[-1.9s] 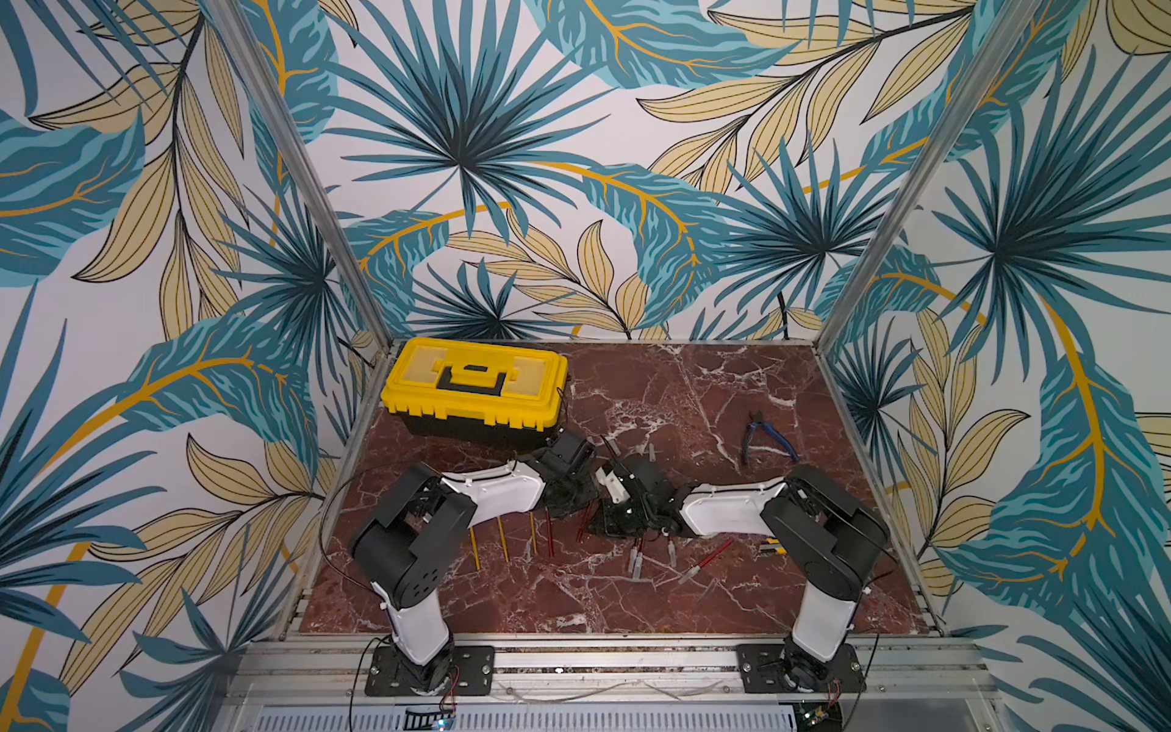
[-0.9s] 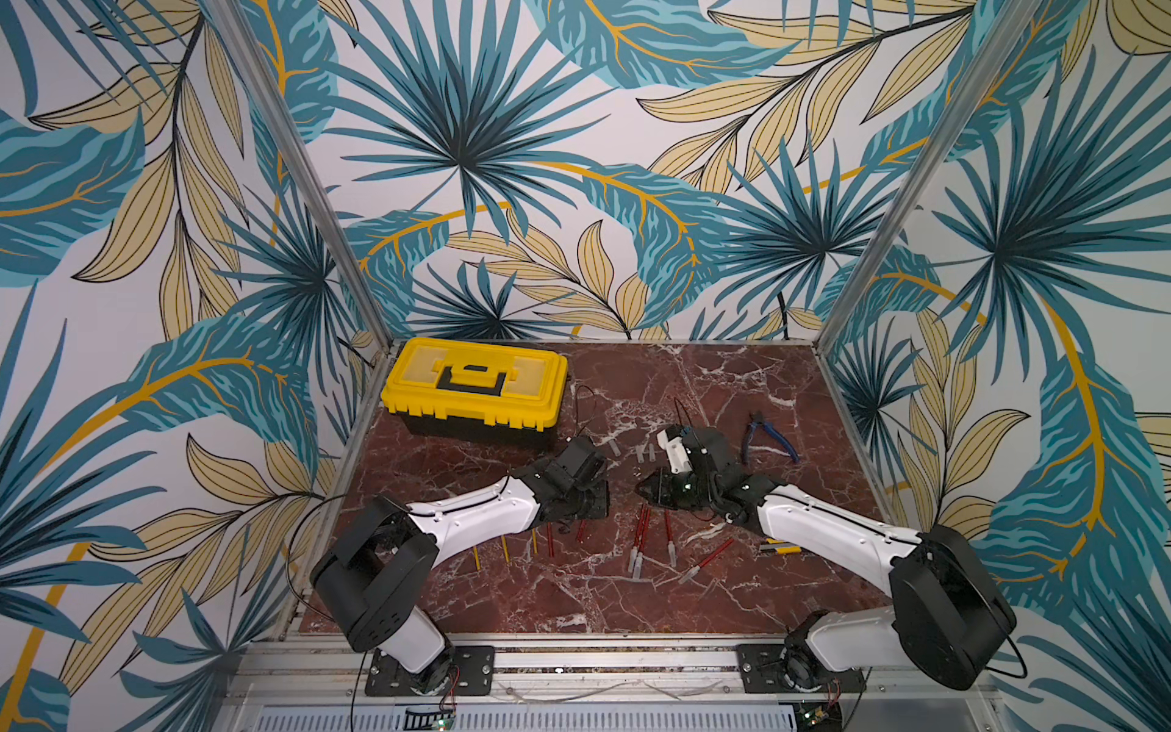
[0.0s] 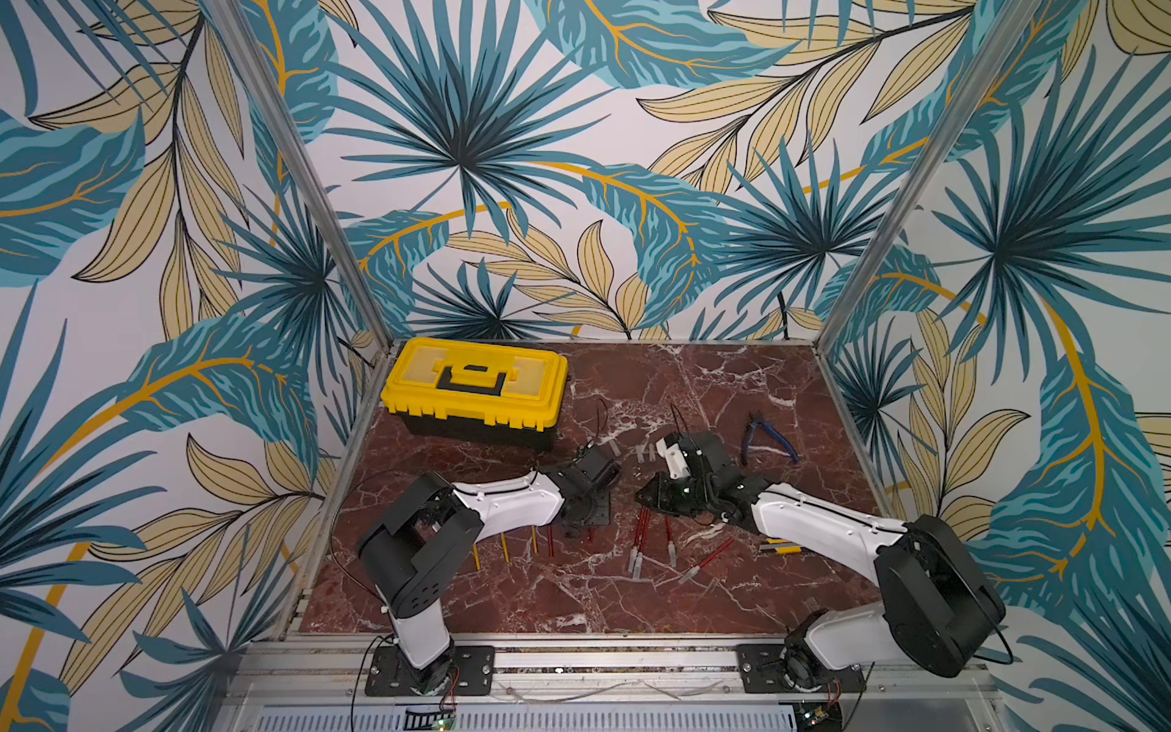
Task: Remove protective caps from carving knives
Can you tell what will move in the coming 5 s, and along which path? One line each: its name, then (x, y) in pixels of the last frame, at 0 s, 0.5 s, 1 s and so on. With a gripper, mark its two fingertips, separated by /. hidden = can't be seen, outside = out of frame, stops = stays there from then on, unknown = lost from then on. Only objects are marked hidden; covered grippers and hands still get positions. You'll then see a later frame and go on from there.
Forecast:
left gripper: (593, 523)/(585, 525) (597, 520)/(591, 522) (601, 511)/(596, 514) (606, 503)/(600, 507) (606, 503)/(600, 507) (606, 500)/(601, 504) (608, 491)/(603, 495) (609, 484)/(604, 488) (611, 481)/(605, 485) (612, 477)/(607, 481) (607, 491)/(601, 495)
right gripper: (635, 494)/(639, 501) (622, 494)/(626, 501) (615, 484)/(619, 491) (609, 476)/(613, 481) (609, 475)/(612, 479) (610, 469)/(612, 473) (611, 457)/(613, 461) (611, 448)/(613, 452) (611, 444)/(613, 448) (612, 441)/(614, 444) (630, 433)/(632, 437)

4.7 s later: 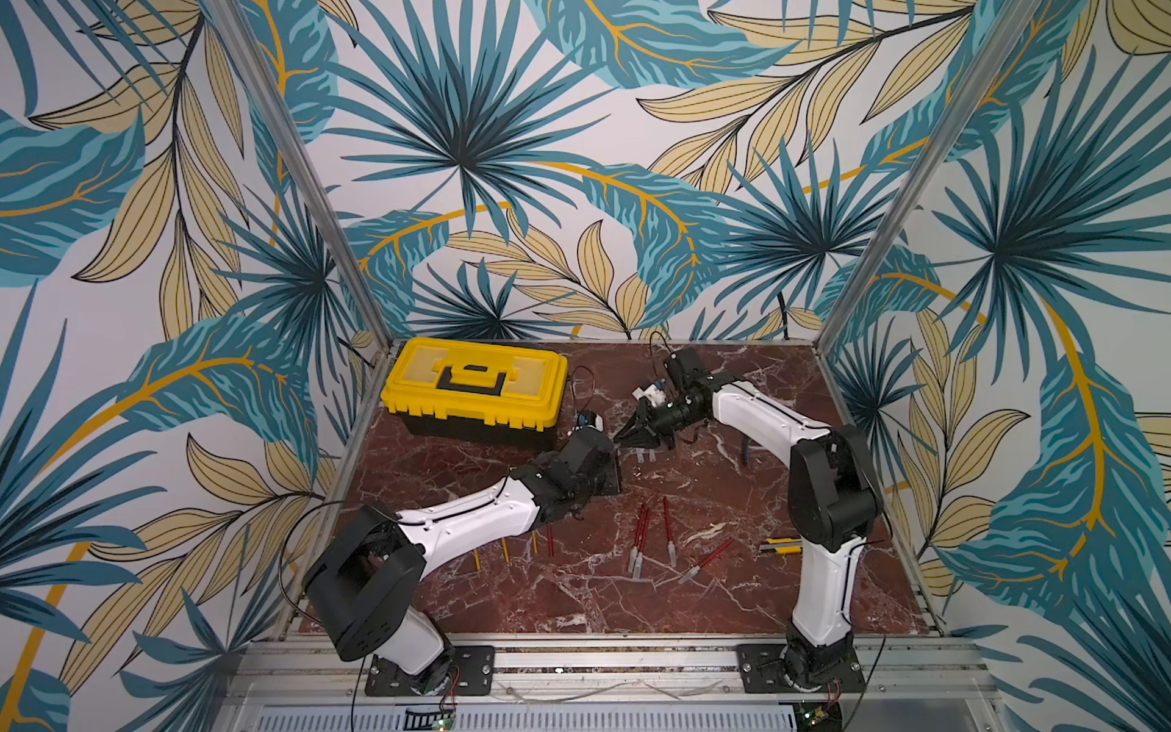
left gripper: (613, 476)/(608, 479) (601, 505)/(596, 508) (589, 534)/(584, 536) (586, 531)/(581, 533) (584, 529)/(578, 531) (584, 532)/(577, 533) (583, 533)/(576, 535) (583, 534)/(574, 535) (582, 534)/(573, 536) (582, 530)/(571, 532) (582, 523)/(569, 527)
right gripper: (613, 439)/(615, 443) (645, 428)/(647, 432) (677, 417)/(679, 421) (665, 435)/(668, 438) (655, 448)/(658, 453) (654, 450)/(659, 456) (657, 452)/(663, 459) (660, 452)/(666, 459) (662, 452)/(668, 459) (658, 473)/(665, 481) (649, 507)/(657, 513)

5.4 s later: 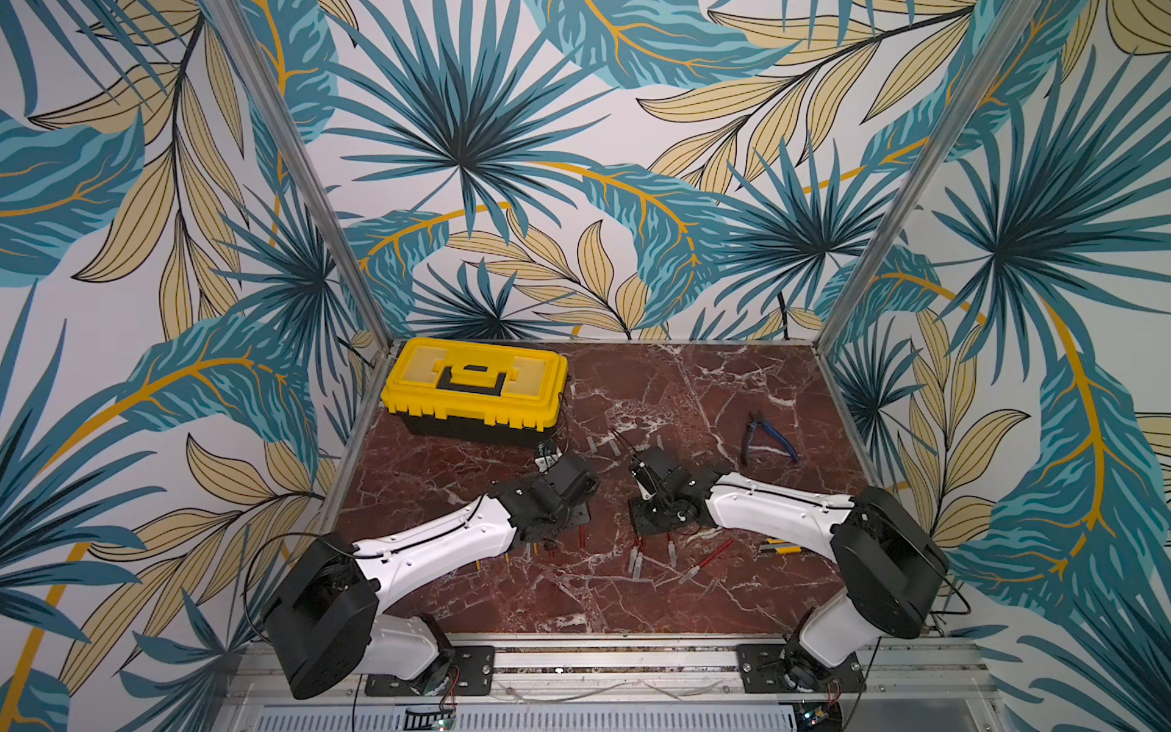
red carving knife: (637, 534) (637, 534) (635, 534) (633, 534) (631, 534) (630, 534) (621, 534) (614, 534) stops
left gripper: (582, 523)/(569, 527) (582, 523)/(569, 527) (582, 523)/(569, 527) (582, 525)/(569, 529) (582, 526)/(569, 530) (582, 527)/(569, 531) (582, 527)/(569, 531) (577, 524)/(564, 528) (566, 516)/(553, 520) (554, 509)/(542, 512) (560, 505)/(548, 509)
right gripper: (631, 527)/(642, 533) (631, 531)/(642, 536) (628, 529)/(639, 534) (628, 527)/(637, 533) (626, 530)/(634, 534) (624, 532)/(632, 536) (617, 531)/(624, 535) (611, 535)/(618, 539) (610, 547)/(617, 551) (609, 558)/(617, 564) (616, 566)/(624, 571)

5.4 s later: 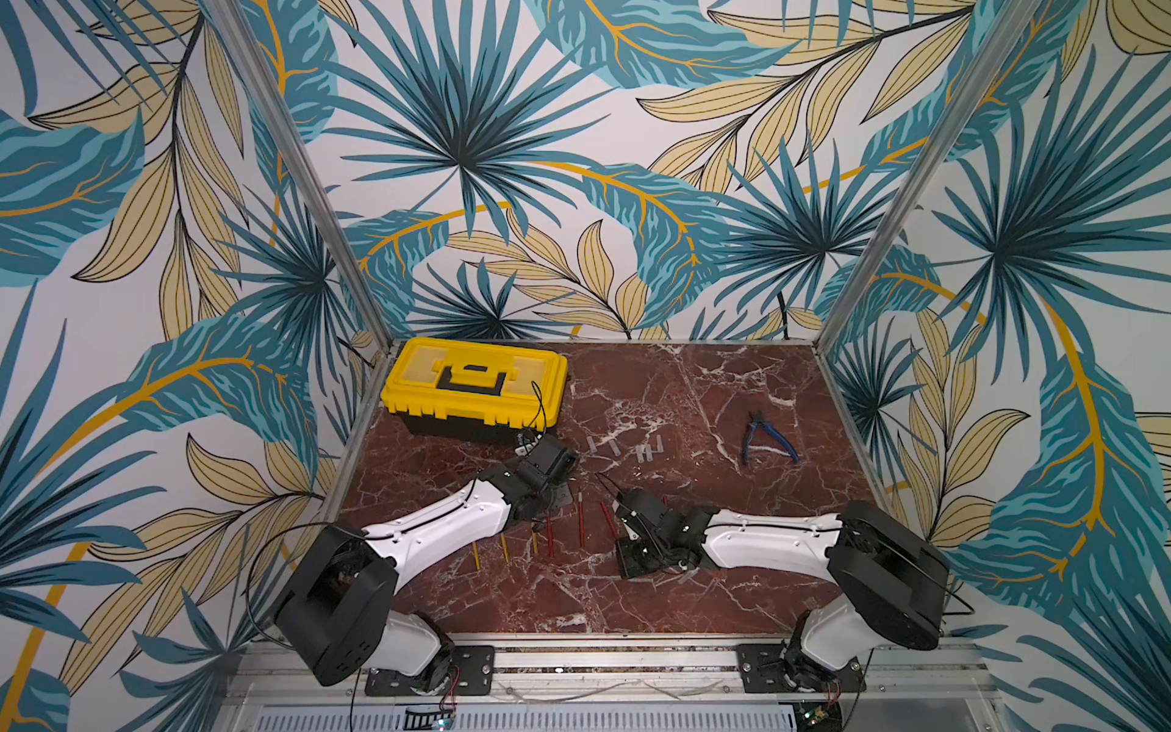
left gripper: (565, 501)/(553, 507) (600, 485)/(587, 490) (617, 496)/(604, 501) (620, 504)/(607, 509) (617, 517)/(604, 521) (618, 530)/(607, 533) (623, 534)/(615, 537) (625, 535)/(618, 538) stops
right gripper: (622, 573)/(629, 576) (635, 571)/(642, 575) (640, 562)/(648, 565) (642, 550)/(648, 556) (641, 538)/(647, 544) (636, 530)/(641, 536) (630, 529)/(636, 535) (639, 526)/(645, 532) (651, 522)/(657, 529) stops

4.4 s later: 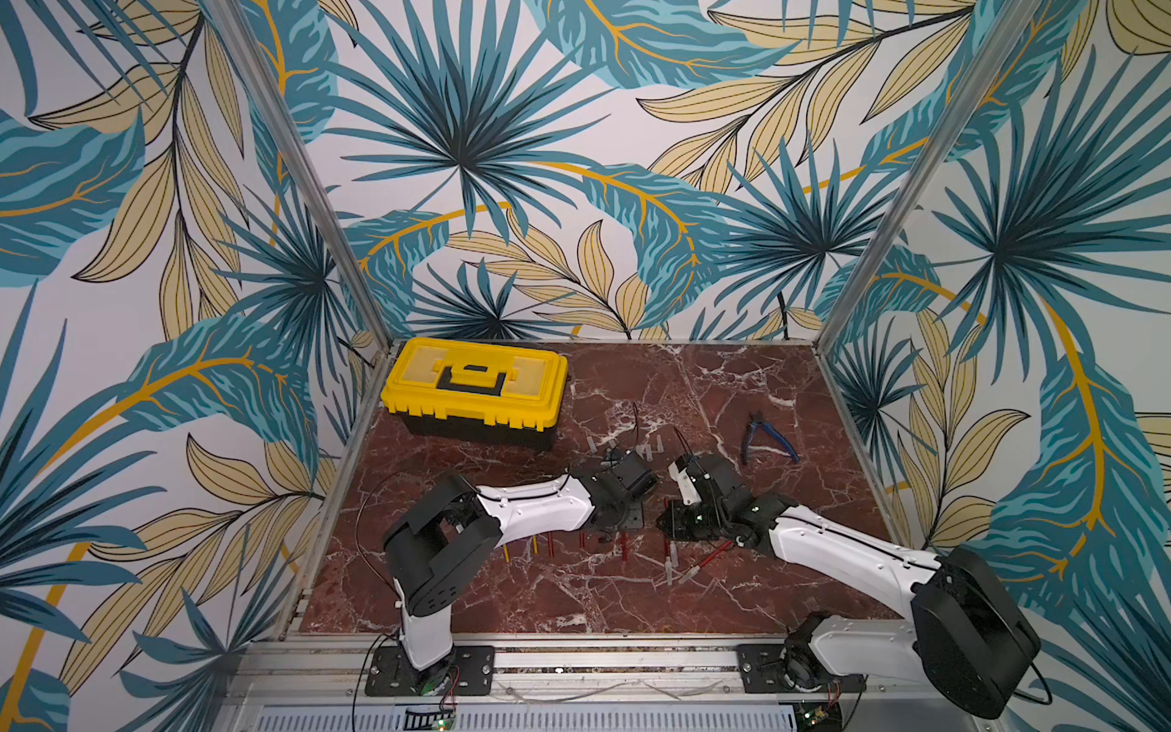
left gripper: (629, 529)/(624, 531) (629, 529)/(623, 531) (628, 529)/(622, 531) (630, 517)/(625, 519) (634, 508)/(628, 510) (634, 503)/(629, 505) (631, 502)/(625, 506) (629, 507)/(624, 510) (627, 513)/(622, 515) (625, 517)/(619, 518) (618, 520)/(613, 522)
right gripper: (657, 525)/(662, 533) (657, 526)/(662, 533) (657, 527)/(662, 534) (645, 500)/(649, 507) (638, 486)/(641, 494) (635, 480)/(638, 487) (633, 476)/(635, 481) (631, 475)/(633, 479) (633, 462)/(635, 465) (644, 424)/(646, 427) (660, 446)/(663, 450)

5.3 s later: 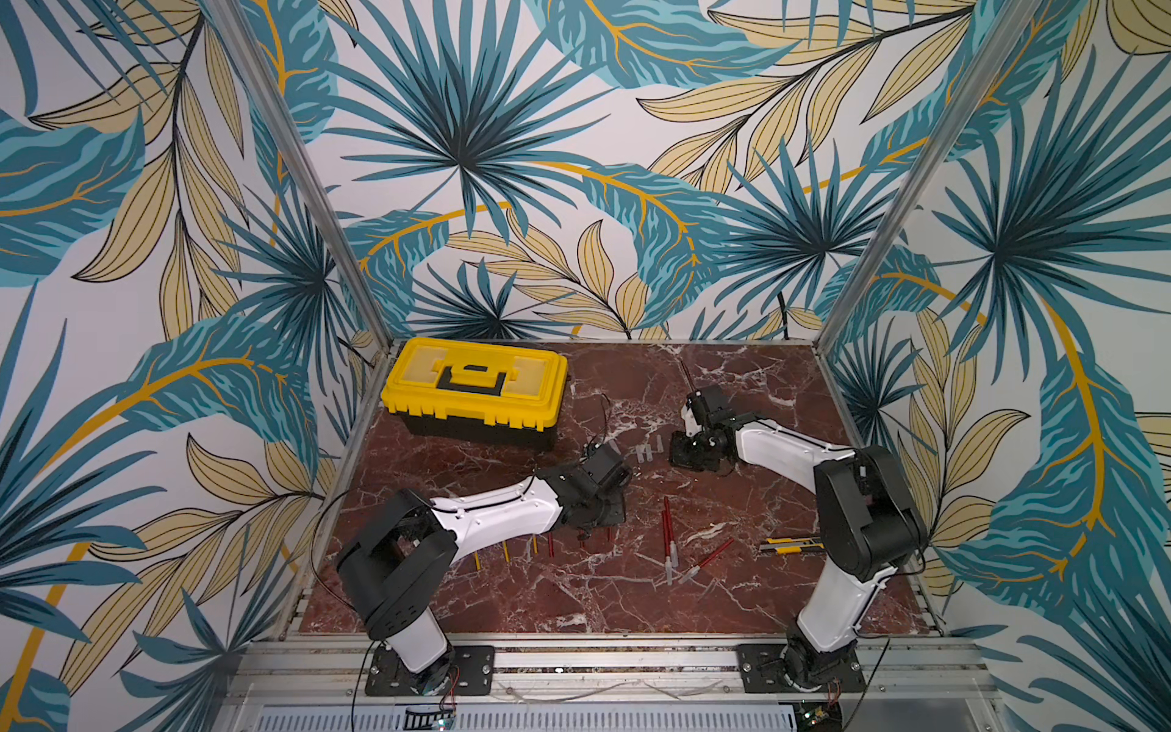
right gripper: (670, 459)/(673, 463) (668, 459)/(671, 463) (666, 456)/(670, 463) (671, 448)/(675, 457) (675, 457)/(679, 467) (674, 467)/(678, 475) (673, 476)/(677, 483) (671, 496)/(676, 503) (669, 529)/(677, 535) (670, 554)/(679, 560) (668, 560)/(677, 565)

